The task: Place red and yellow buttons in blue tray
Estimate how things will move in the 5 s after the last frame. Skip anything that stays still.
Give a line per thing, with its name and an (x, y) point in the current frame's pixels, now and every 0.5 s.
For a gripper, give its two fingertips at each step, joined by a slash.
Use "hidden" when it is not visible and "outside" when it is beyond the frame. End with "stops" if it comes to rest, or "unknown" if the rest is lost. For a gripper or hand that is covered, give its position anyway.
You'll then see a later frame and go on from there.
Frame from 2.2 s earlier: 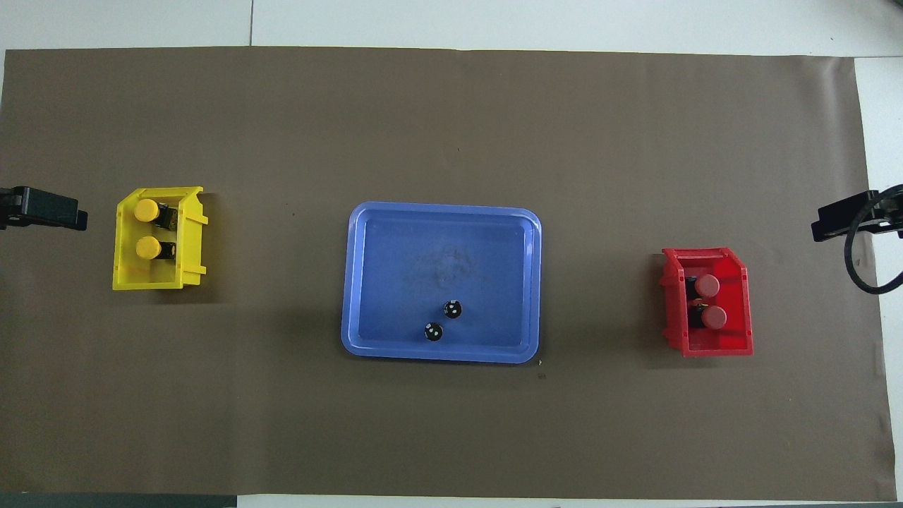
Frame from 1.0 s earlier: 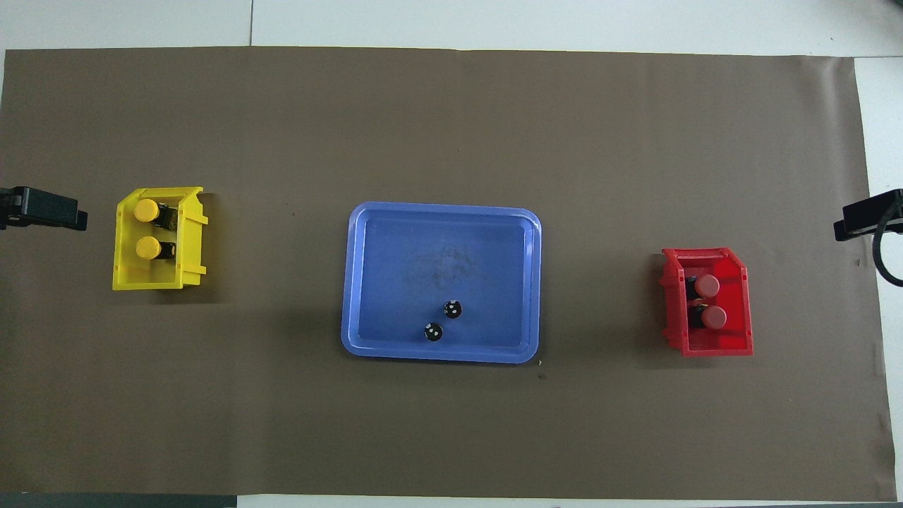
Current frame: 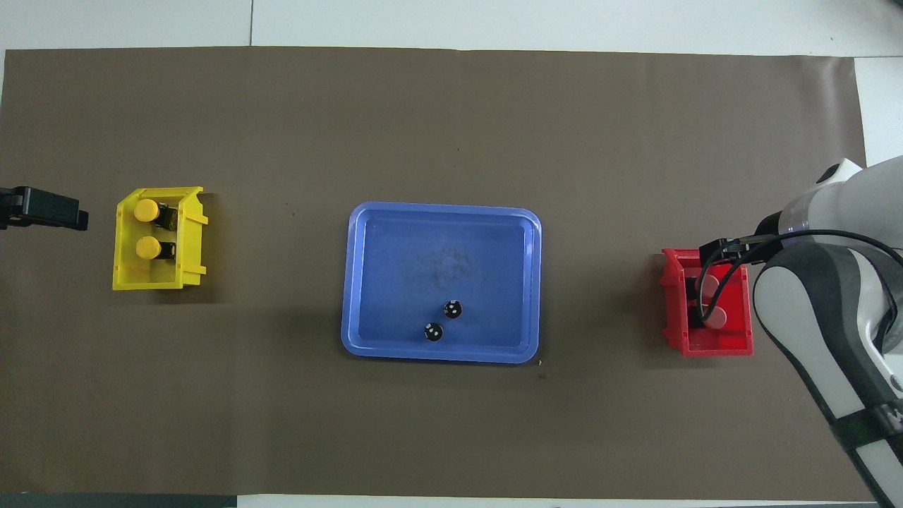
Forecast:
red push button: (704, 286) (704, 286) (704, 286) (704, 286) (707, 282) (693, 236) (570, 219) hidden hidden hidden (476, 257)
robot's left gripper: (77, 219)/(1, 219) (76, 219)/outside (69, 220)/outside (68, 220)/outside (62, 220)/outside (62, 221)/outside (60, 222)/outside (64, 218)/outside (117, 200)/(67, 203) (157, 190)/(119, 191) (165, 195)/(130, 196)
robot's right gripper: (752, 256)/(706, 259) (737, 270)/(700, 273) (728, 275)/(697, 278) (722, 280)/(694, 283) (720, 282)/(697, 285) (757, 233)/(731, 237) (564, 210)/(538, 208) (502, 239)/(479, 238) (496, 249)/(473, 248) (494, 256)/(466, 256) (595, 200)/(552, 198)

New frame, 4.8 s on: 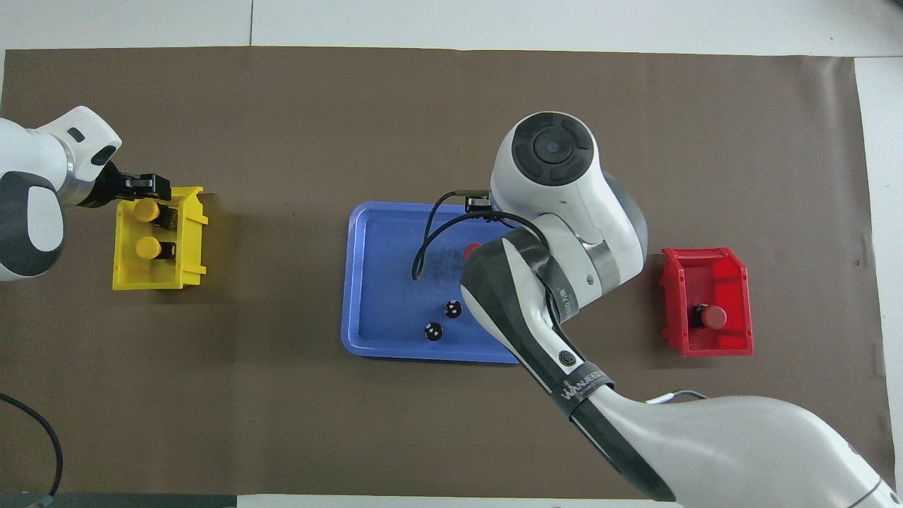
red push button: (710, 317) (710, 317) (710, 317) (710, 317) (710, 317) (710, 316) (713, 284) (659, 245) hidden hidden hidden
yellow push button: (154, 213) (154, 213) (143, 207) (139, 196) (249, 199) (391, 247) (408, 261) stops
robot's left gripper: (163, 192)/(128, 193) (164, 200)/(130, 201) (159, 204)/(137, 205) (119, 179)/(94, 179) (273, 186)/(247, 189) (403, 234)/(380, 239) (413, 246)/(391, 252) (412, 241)/(361, 255) (267, 211)/(208, 221) (159, 200)/(103, 206) (157, 221)/(116, 226)
robot's right gripper: (534, 217)/(495, 214) (728, 236)/(682, 238) (752, 295)/(714, 298) (737, 307)/(702, 310) (729, 311)/(698, 315) (724, 312)/(701, 315) (754, 280)/(729, 283) (693, 228)/(666, 231) (559, 234)/(535, 235) (534, 252)/(511, 255) (525, 254)/(503, 258)

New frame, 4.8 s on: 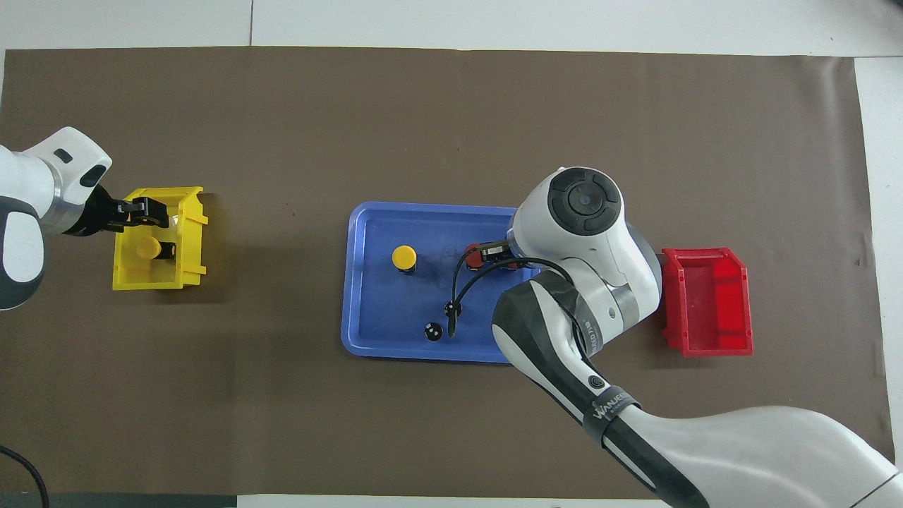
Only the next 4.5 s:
yellow push button: (154, 248) (154, 248) (153, 247) (158, 233) (260, 213) (368, 248) (367, 260) stops
robot's left gripper: (161, 218)/(118, 223) (161, 230)/(121, 235) (159, 239)/(127, 243) (121, 218)/(96, 221) (289, 201)/(263, 207) (373, 236)/(350, 241) (371, 248)/(349, 253) (369, 248)/(347, 253) (369, 241)/(332, 250) (358, 237)/(302, 250)
robot's right gripper: (528, 253)/(506, 257) (538, 249)/(498, 257) (601, 210)/(542, 214) (736, 178)/(663, 169) (889, 196)/(804, 192) outside/(848, 202) outside/(846, 209) outside/(838, 217) outside/(826, 217) outside/(826, 218)

